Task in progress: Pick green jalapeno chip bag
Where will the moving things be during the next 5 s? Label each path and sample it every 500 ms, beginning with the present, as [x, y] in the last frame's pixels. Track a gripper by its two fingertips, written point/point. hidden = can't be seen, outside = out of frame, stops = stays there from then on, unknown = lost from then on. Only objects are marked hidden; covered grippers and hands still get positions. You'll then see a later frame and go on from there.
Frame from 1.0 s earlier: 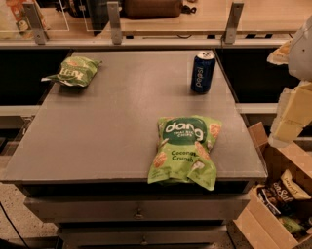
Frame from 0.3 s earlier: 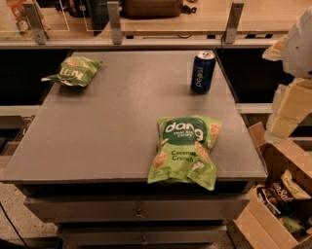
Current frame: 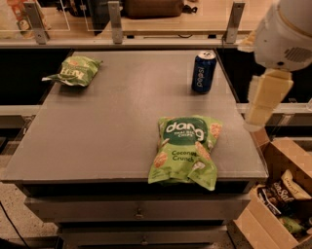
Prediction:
robot gripper with yellow fingers: [239, 48]/[251, 129] [199, 34]/[215, 110] [157, 26]/[179, 95] [137, 24]/[160, 91] [136, 21]/[157, 89] [120, 13]/[147, 85] [90, 7]/[125, 80] [68, 9]/[107, 79] [57, 20]/[95, 82] [52, 28]/[89, 88] [50, 34]/[86, 93]

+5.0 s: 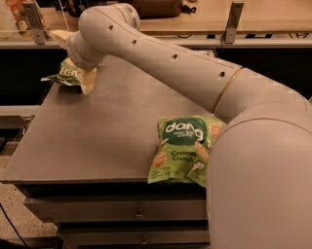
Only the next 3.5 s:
green jalapeno chip bag: [75, 71] [75, 71] [75, 71] [72, 68] [72, 64] [73, 60] [74, 56] [90, 53]
robot gripper with yellow fingers: [50, 34]/[86, 93] [53, 38]/[86, 96] [56, 36]/[83, 93] [62, 49]/[74, 77] [66, 49]/[73, 64] [70, 43]/[75, 54] [74, 37]/[77, 44] [81, 15]/[84, 20]

